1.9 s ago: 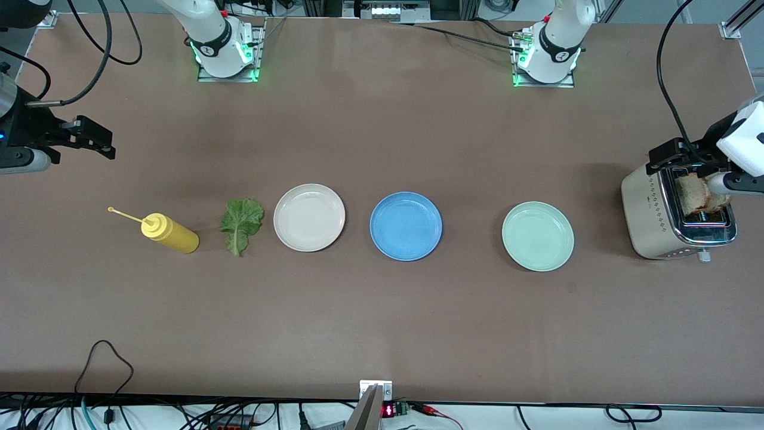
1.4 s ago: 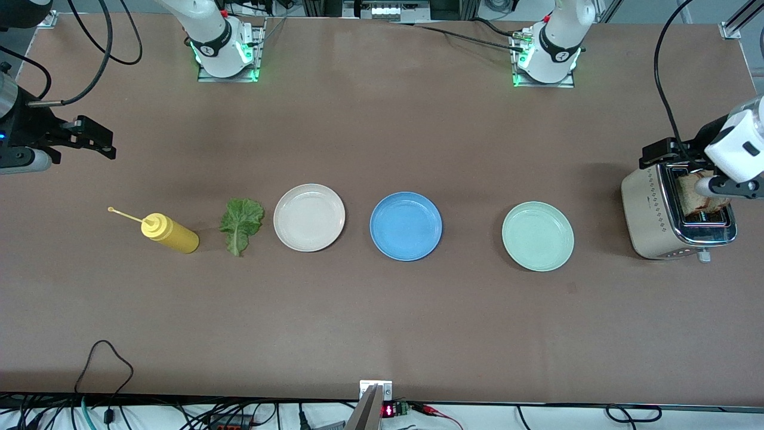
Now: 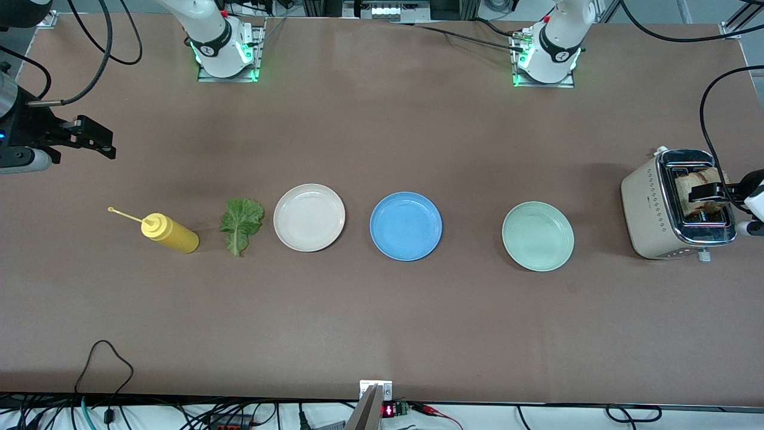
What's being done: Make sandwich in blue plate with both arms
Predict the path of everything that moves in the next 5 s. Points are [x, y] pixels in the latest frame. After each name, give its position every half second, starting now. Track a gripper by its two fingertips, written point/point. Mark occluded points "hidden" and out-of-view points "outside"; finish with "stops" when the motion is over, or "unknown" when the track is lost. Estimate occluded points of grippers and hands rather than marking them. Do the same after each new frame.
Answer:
bread slice: [692, 193] [692, 193] [689, 192] [696, 188] [702, 178] [649, 186] [559, 187] [474, 191] [429, 209] [410, 217] [399, 216]
robot's left gripper: [691, 198]/[733, 201] [682, 191]/[715, 193] [687, 190]/[695, 191] [697, 186]/[700, 186] [730, 166]/[733, 166] [666, 178]/[669, 179] [576, 176]/[578, 177] [489, 186]/[491, 187] [443, 204]/[444, 204] [422, 212]/[423, 213] [413, 211]/[414, 212]
robot's right gripper: [61, 159]/[112, 155] [61, 159]/[112, 155] [61, 159]/[112, 155] [64, 159]/[115, 155] [96, 165]/[141, 157] [135, 195]/[175, 190] [194, 227]/[229, 221] [211, 234]/[244, 229] [207, 240]/[239, 237] [219, 239]/[248, 237] [227, 240]/[241, 238]

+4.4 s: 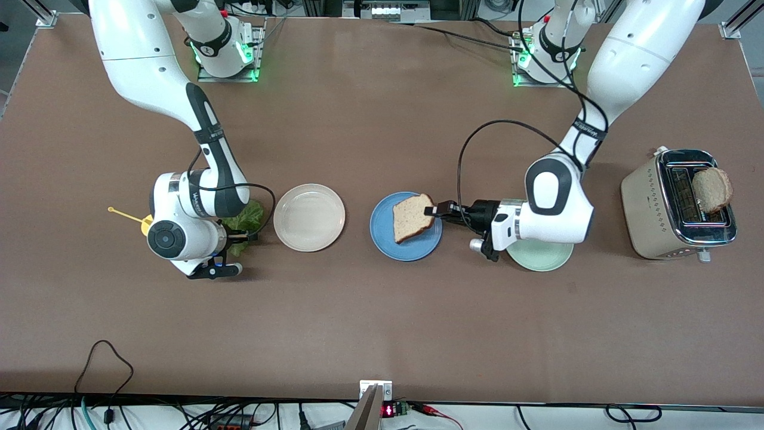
bread slice: [412, 217] [400, 216] [394, 214] [396, 216] [400, 220] stops
green lettuce leaf: [242, 225] [243, 225] [243, 225] hidden hidden hidden hidden [403, 217] stops
robot's left gripper: [424, 211]/[425, 212] [413, 211]/[414, 212] [407, 208]/[408, 209] [409, 211]/[415, 215] [438, 209]/[455, 228] [506, 204]/[529, 228] [576, 200]/[612, 226] [620, 205]/[672, 218] [608, 198]/[656, 199] [613, 173]/[662, 177] [614, 172]/[663, 176]
robot's right gripper: [218, 239]/[248, 237] [226, 240]/[242, 238] [233, 240]/[235, 240] [236, 247]/[238, 246] [286, 231]/[287, 230] [369, 203]/[370, 202] [406, 218]/[407, 216] [402, 229]/[411, 214] [314, 249]/[338, 218] [212, 245]/[236, 208] [117, 227]/[130, 186]

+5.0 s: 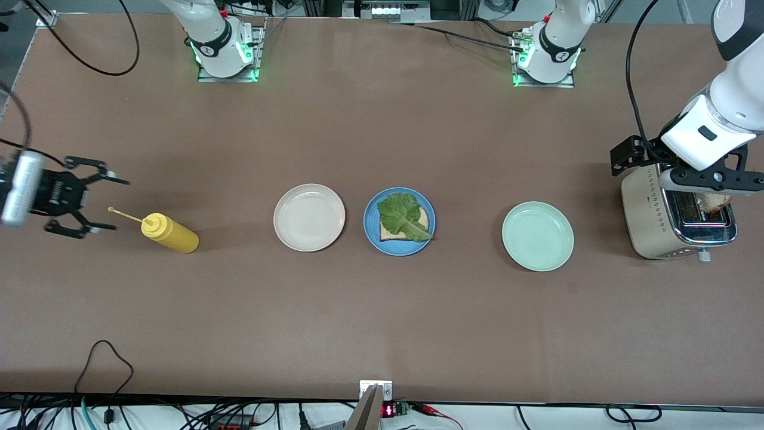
yellow squeeze bottle: [170, 233] [170, 233] [170, 233] [170, 233] [170, 233] [180, 234] [200, 241] [226, 246] [260, 249] [297, 249] [331, 246]
robot's right gripper: [114, 225]/[126, 184] [106, 218]/[115, 182] [149, 231]/[157, 200] [161, 244]/[169, 213] [177, 249]/[184, 219] [197, 245]/[199, 226] [219, 249]/[219, 232] [241, 256]/[241, 238] [272, 260]/[273, 242] [301, 262]/[303, 245] [327, 258]/[330, 242]

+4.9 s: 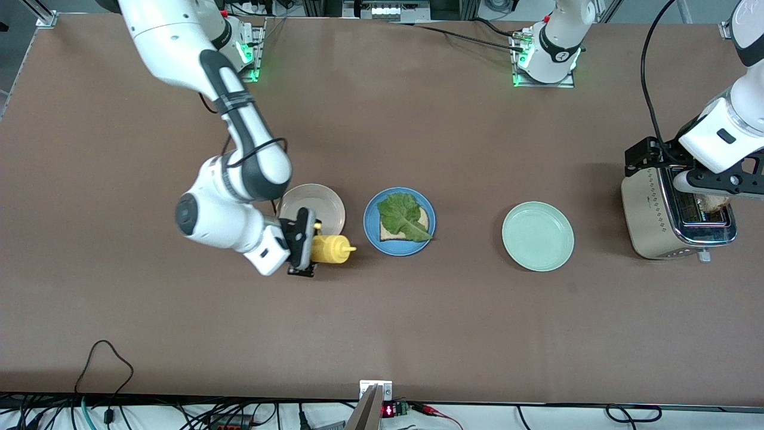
yellow squeeze bottle: [325, 248] [342, 238] [338, 233] [336, 228] [343, 215] [348, 207] [349, 202] [349, 202] [338, 210] [320, 219] [302, 228]
robot's left gripper: [628, 172]/[676, 178] [627, 172]/[676, 178] [627, 172]/[675, 177] [627, 172]/[675, 177] [627, 172]/[675, 177] [627, 172]/[676, 177] [627, 172]/[676, 177] [628, 169]/[676, 174] [647, 170]/[690, 171] [693, 184]/[738, 187] [714, 190]/[755, 196]
robot's right gripper: [322, 261]/[325, 244] [331, 251]/[333, 236] [337, 246]/[339, 231] [331, 243]/[331, 228] [334, 232]/[332, 218] [343, 225]/[339, 213] [343, 222]/[338, 210] [346, 220]/[340, 208] [332, 229]/[329, 216] [303, 236]/[304, 220] [282, 240]/[286, 223]

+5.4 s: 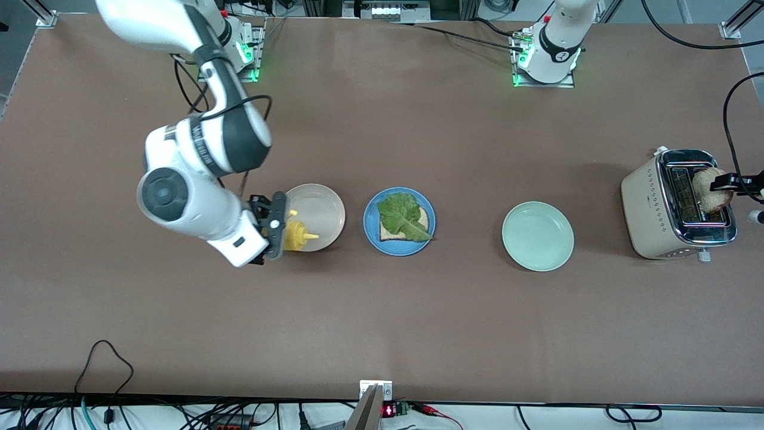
bread slice: [712, 190] [710, 189] [695, 190] [679, 192] [575, 196] [460, 198] [400, 210] [398, 211] stops
yellow squeeze bottle: [288, 235] [251, 239] [239, 236] [228, 233] [223, 230] [219, 227] stops
robot's left gripper: [712, 187]/[739, 192] [719, 187]/[724, 188] [728, 182]/[732, 183] [713, 179]/[717, 180] [583, 180]/[586, 181] [463, 186]/[466, 187] [416, 209]/[418, 209] [416, 209]/[417, 210] [416, 210]/[417, 211] [421, 212]/[429, 221] [450, 203]/[470, 224]
robot's right gripper: [268, 246]/[271, 228] [249, 250]/[250, 232] [237, 246]/[237, 229] [235, 242]/[234, 225] [238, 238]/[237, 222] [236, 237]/[235, 221] [238, 234]/[237, 219] [240, 232]/[240, 217] [238, 235]/[238, 214] [222, 243]/[222, 211] [180, 239]/[180, 207]

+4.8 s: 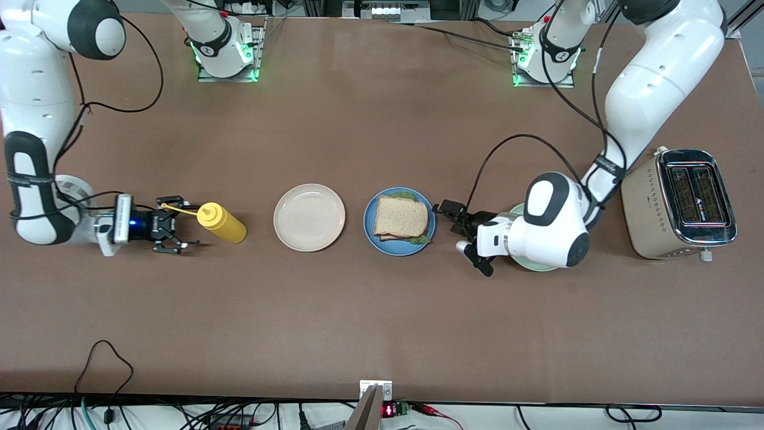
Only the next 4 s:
robot's left gripper: [433, 209]/[450, 226] [485, 192]/[512, 214] [558, 177]/[599, 199] [620, 166]/[669, 174] [621, 151]/[669, 158] stops
robot's right gripper: [199, 240]/[200, 208] [145, 243]/[148, 208] [96, 241]/[110, 203] [85, 227]/[115, 195] [92, 207]/[132, 184] [98, 182]/[144, 172] [80, 154]/[128, 146] [82, 141]/[131, 134] [77, 141]/[127, 134]

